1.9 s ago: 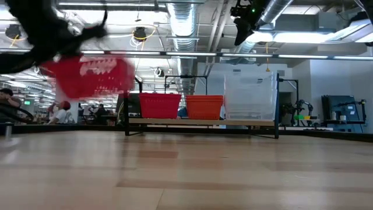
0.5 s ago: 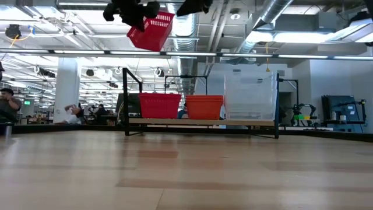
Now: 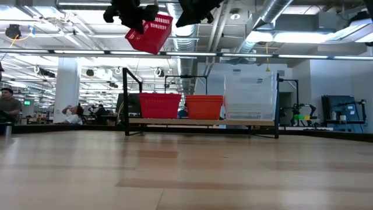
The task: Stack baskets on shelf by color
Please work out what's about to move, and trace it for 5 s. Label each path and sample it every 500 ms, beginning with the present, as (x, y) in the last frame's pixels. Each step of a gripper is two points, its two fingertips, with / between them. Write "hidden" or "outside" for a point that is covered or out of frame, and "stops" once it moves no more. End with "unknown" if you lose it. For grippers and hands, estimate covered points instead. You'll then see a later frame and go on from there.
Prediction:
red plastic basket: (149, 33) (150, 36) (156, 41) (155, 37) (157, 41) (159, 44) (162, 49) (164, 30) (163, 36) (163, 42) (166, 52)
left gripper: (140, 34)/(143, 33) (143, 36)/(146, 35) (147, 40)/(150, 38) (147, 37)/(150, 36) (146, 37)/(149, 37) (146, 35)/(150, 36) outside (117, 3)/(128, 4) (114, 6)/(126, 7) (112, 9)/(123, 9) (111, 10)/(123, 10)
right gripper: (175, 25)/(178, 27) (168, 26)/(174, 30) (172, 29)/(177, 34) (171, 30)/(176, 33) (172, 35)/(175, 38) (174, 40)/(175, 42) (176, 48)/(178, 50) (179, 33)/(181, 36) (180, 40)/(182, 43) (181, 47)/(182, 49) (183, 57)/(185, 59)

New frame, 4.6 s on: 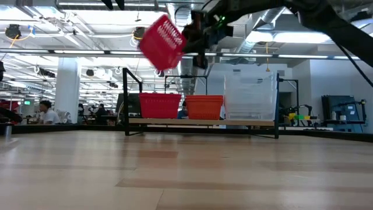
red plastic basket: (163, 43) (167, 54) (171, 66) (172, 70) (170, 71) (171, 70) (172, 69) (169, 79) (165, 92) (162, 102) (162, 102)
red plastic basket: (160, 106) (163, 104) (166, 102) (166, 101) (165, 102) (164, 103) (163, 105) stops
left gripper: (111, 9)/(123, 10) (111, 10)/(123, 10) (111, 10)/(123, 10) (111, 10)/(123, 10) (111, 10)/(123, 10) (111, 10)/(123, 10) (111, 10)/(123, 10) (111, 10)/(123, 10) (111, 10)/(123, 10) (115, 15)/(126, 15) (131, 41)/(139, 41)
right gripper: (181, 48)/(182, 51) (184, 59)/(186, 61) (187, 70)/(190, 72) (188, 74)/(190, 76) (187, 73)/(189, 75) (188, 72)/(190, 73) (189, 70)/(191, 72) (190, 66)/(192, 68) (191, 61)/(194, 63) (197, 54)/(201, 56) (224, 38)/(227, 39)

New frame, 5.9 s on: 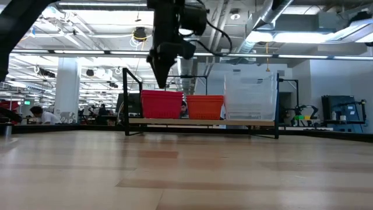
left gripper: (160, 88)/(164, 88) (154, 90)/(158, 89) (149, 92)/(151, 91) (143, 93)/(145, 93) (166, 89)/(168, 88) (188, 84)/(191, 83) (193, 87)/(195, 87) (192, 93)/(195, 93) (192, 99)/(195, 99) (191, 98)/(194, 98) (190, 96)/(194, 96)
right gripper: (272, 9)/(275, 9) (270, 15)/(273, 15) (268, 21)/(272, 21) (267, 27)/(270, 27) stops

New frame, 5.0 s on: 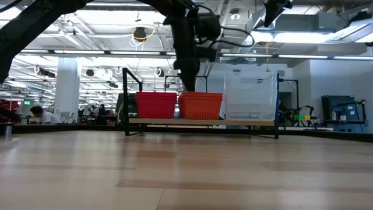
left gripper: (190, 96)/(194, 96) (193, 94)/(196, 94) (195, 92)/(199, 92) (197, 90)/(200, 90) (191, 93)/(195, 93) (202, 80)/(205, 80) (222, 57)/(225, 56) (183, 46)/(186, 45) (141, 15)/(144, 14) (107, 9)/(110, 8) (103, 12)/(106, 11)
right gripper: (264, 26)/(267, 27) (264, 26)/(267, 27) (264, 26)/(267, 27) (264, 26)/(267, 27) (264, 26)/(267, 27) (264, 26)/(267, 27) (263, 26)/(266, 26) (242, 38)/(245, 38) (223, 71)/(226, 71) (221, 71)/(224, 71) (227, 82)/(230, 82)

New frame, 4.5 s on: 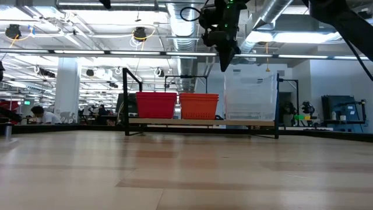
clear plastic bin: (250, 97) (250, 97) (247, 97) (244, 97) (242, 97) (242, 97) (241, 97) stops
left gripper: (107, 9)/(110, 8) (103, 12)/(106, 11) (103, 12)/(106, 12) (103, 13)/(106, 12) (104, 13)/(107, 12) (104, 13)/(107, 12) (104, 13)/(107, 12) (104, 13)/(107, 12) (103, 17)/(107, 17) (106, 46)/(110, 46) (107, 68)/(110, 68)
right gripper: (221, 71)/(224, 71) (227, 82)/(230, 82) (220, 82)/(223, 82) (223, 79)/(226, 79) (225, 69)/(229, 69) (228, 47)/(232, 47) (246, 79)/(250, 79) (242, 84)/(245, 84) (257, 57)/(260, 57) (267, 67)/(270, 67) (270, 76)/(273, 76)

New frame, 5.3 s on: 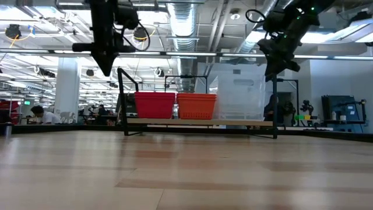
left gripper: (105, 76)/(109, 76) (120, 79)/(124, 78) (133, 76)/(136, 76) (138, 51)/(141, 51) (142, 27)/(146, 26) (146, 7)/(150, 6) (142, 6)/(146, 2) (137, 47)/(141, 44) (132, 67)/(135, 64) (126, 42)/(130, 39) (121, 15)/(126, 11)
right gripper: (265, 81)/(268, 81) (265, 79)/(268, 79) (267, 73)/(271, 73) (279, 52)/(283, 52) (290, 31)/(295, 31) (300, 13)/(304, 14) outside outside outside outside outside

